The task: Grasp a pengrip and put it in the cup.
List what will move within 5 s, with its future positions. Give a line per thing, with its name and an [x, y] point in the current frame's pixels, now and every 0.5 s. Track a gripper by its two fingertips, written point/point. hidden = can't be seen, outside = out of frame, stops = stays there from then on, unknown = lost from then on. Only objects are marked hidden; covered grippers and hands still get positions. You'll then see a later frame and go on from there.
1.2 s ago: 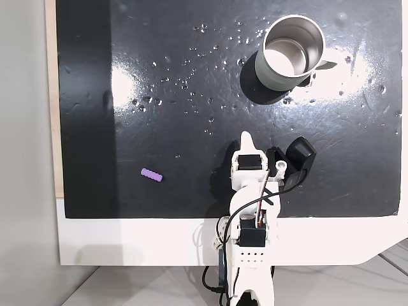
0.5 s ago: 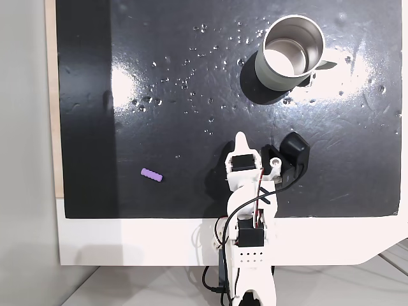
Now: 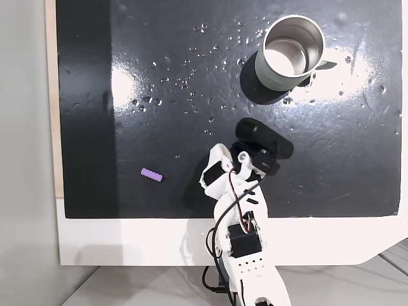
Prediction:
gripper: [224, 143]/[224, 143] [203, 148]/[203, 148] [169, 156]/[169, 156] [162, 165]/[150, 176] [165, 171]/[151, 190] [155, 167]/[142, 186] [153, 165]/[140, 184] [157, 166]/[150, 176] [161, 168]/[160, 169] [175, 130]/[174, 130] [235, 96]/[234, 96]

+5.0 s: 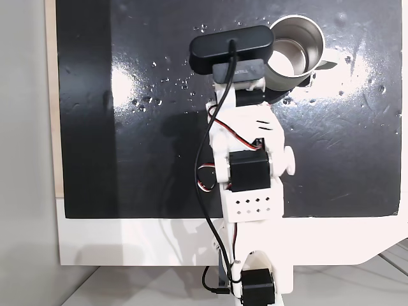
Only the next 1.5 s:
gripper: [235, 96]/[234, 96] [285, 63]/[284, 63] [299, 33]/[298, 33] [302, 32]/[275, 26]

